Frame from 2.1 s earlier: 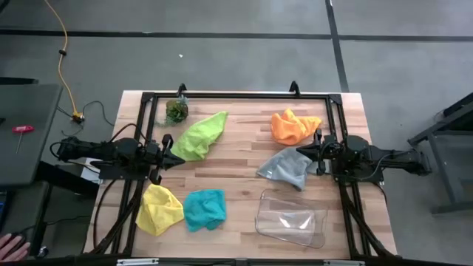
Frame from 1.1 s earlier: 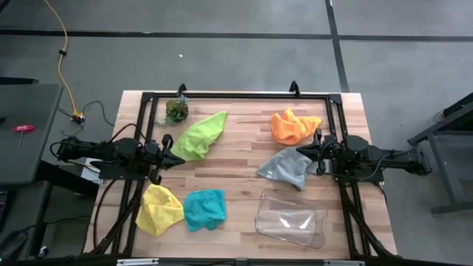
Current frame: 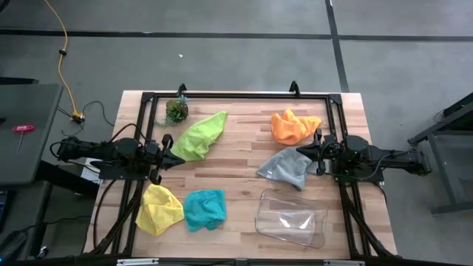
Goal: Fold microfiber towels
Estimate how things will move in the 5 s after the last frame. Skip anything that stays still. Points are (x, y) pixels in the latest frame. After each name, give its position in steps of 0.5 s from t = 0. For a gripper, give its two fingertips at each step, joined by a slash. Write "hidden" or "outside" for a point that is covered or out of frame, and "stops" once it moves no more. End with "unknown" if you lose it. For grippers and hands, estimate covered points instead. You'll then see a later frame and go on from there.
gray microfiber towel: (293, 166) (293, 166) (293, 166) (293, 166) (293, 166) (292, 166) (289, 166) (285, 169) (279, 170) stops
robot's left gripper: (185, 163)/(185, 163) (185, 163)/(185, 163) (185, 163)/(185, 163) (185, 161)/(185, 161) (185, 154)/(185, 154) (183, 138)/(183, 138) (188, 141)/(188, 141) (199, 139)/(199, 140) (218, 149)/(220, 158) (243, 161)/(245, 173) (244, 163)/(245, 172)
robot's right gripper: (296, 149)/(296, 149) (296, 149)/(296, 149) (309, 133)/(309, 133) (298, 162)/(298, 157) (295, 177)/(297, 169) (293, 184)/(295, 175) (292, 182)/(294, 175) (273, 163)/(273, 163) (264, 155)/(264, 155) stops

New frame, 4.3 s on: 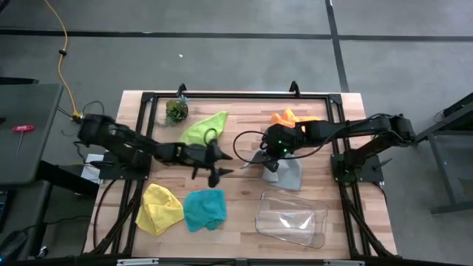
gray microfiber towel: (279, 170) (279, 170) (279, 170) (273, 168) (265, 168) (257, 166) (254, 159) (252, 150) stops
robot's left gripper: (234, 160)/(235, 171) (244, 162)/(247, 173) (244, 165)/(244, 168) (237, 163)/(237, 163) (221, 158)/(221, 158) (217, 144)/(217, 144) (217, 141)/(217, 141) (216, 145)/(216, 145) stops
robot's right gripper: (263, 154)/(263, 154) (263, 153)/(263, 153) (263, 153)/(263, 153) (261, 152)/(262, 149) (260, 158)/(263, 151) (266, 167)/(267, 162) (270, 173)/(270, 173) (270, 139)/(270, 139) (274, 143)/(274, 143) (271, 165)/(276, 164) (264, 169)/(270, 168)

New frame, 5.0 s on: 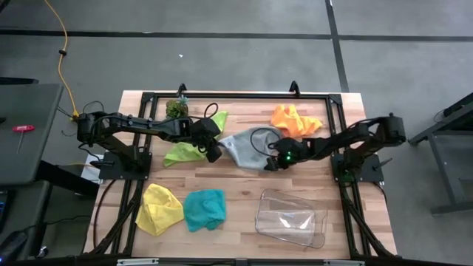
robot's right gripper: (264, 169)/(270, 168) (252, 165)/(255, 165) (253, 135)/(257, 137) (263, 168)/(269, 165) (263, 172)/(270, 170) (251, 174)/(258, 173) (242, 169)/(248, 169) (243, 148)/(249, 149) (245, 132)/(250, 134) (247, 133)/(253, 136) (252, 129)/(258, 125)

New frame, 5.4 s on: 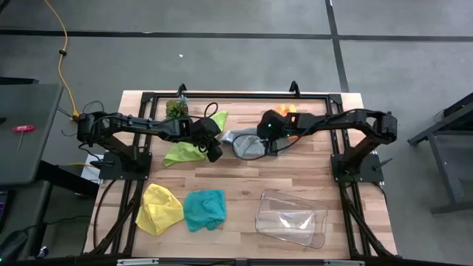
gray microfiber towel: (256, 143) (256, 143) (256, 143) (256, 143) (256, 143) (254, 142) (250, 136) (248, 134) (250, 151) (255, 171) (258, 167)
robot's left gripper: (220, 144)/(220, 144) (220, 144)/(220, 144) (220, 144)/(220, 144) (220, 144)/(220, 144) (220, 144)/(220, 144) (222, 136)/(222, 136) (217, 120)/(217, 120) (213, 114)/(213, 114) (216, 157)/(216, 157) (223, 196)/(223, 196) (231, 170)/(231, 170)
robot's right gripper: (261, 141)/(261, 132) (257, 142)/(257, 134) (259, 141)/(258, 136) (258, 140)/(258, 136) (257, 138)/(257, 138) (262, 136)/(262, 136) (276, 130)/(276, 130) (285, 124)/(285, 124) (283, 155)/(283, 155) (287, 180)/(287, 180) (293, 159)/(293, 159)

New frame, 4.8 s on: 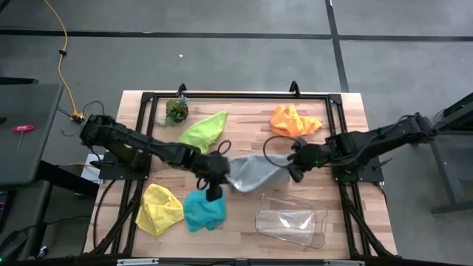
gray microfiber towel: (258, 172) (259, 160) (252, 130) (255, 134) (252, 160) (256, 161) (257, 156) (257, 154) (256, 160) stops
robot's left gripper: (228, 181)/(228, 181) (231, 154)/(231, 154) (218, 107)/(218, 107) (221, 129)/(221, 129) (221, 177)/(221, 177) (230, 175)/(230, 175) (228, 165)/(228, 165) (223, 163)/(223, 163) (223, 187)/(223, 187) (227, 184)/(227, 184) (225, 163)/(225, 163)
robot's right gripper: (287, 166)/(287, 166) (290, 150)/(290, 150) (292, 118)/(292, 118) (288, 144)/(288, 144) (289, 172)/(289, 172) (296, 175)/(296, 175) (293, 158)/(293, 158) (297, 143)/(297, 143) (298, 162)/(298, 162) (298, 167)/(298, 167) (294, 148)/(294, 148)

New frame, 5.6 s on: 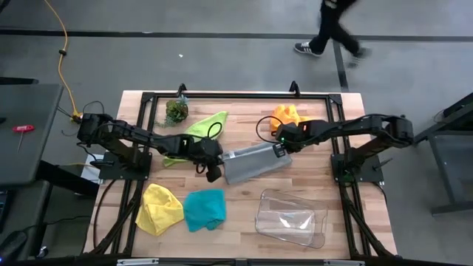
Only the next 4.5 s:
robot's left gripper: (223, 163)/(223, 163) (223, 157)/(223, 159) (216, 140)/(219, 147) (227, 174)/(227, 176) (234, 169)/(234, 169) (235, 143)/(235, 143) (239, 156)/(239, 156) (240, 176)/(240, 176) (240, 178)/(240, 178) (233, 153)/(233, 153)
robot's right gripper: (287, 148)/(287, 148) (288, 146)/(290, 146) (290, 137)/(298, 134) (286, 150)/(290, 146) (277, 151)/(278, 151) (274, 150)/(274, 150) (282, 157)/(282, 157) (274, 148)/(274, 148) (269, 130)/(269, 130) (296, 151)/(299, 149)

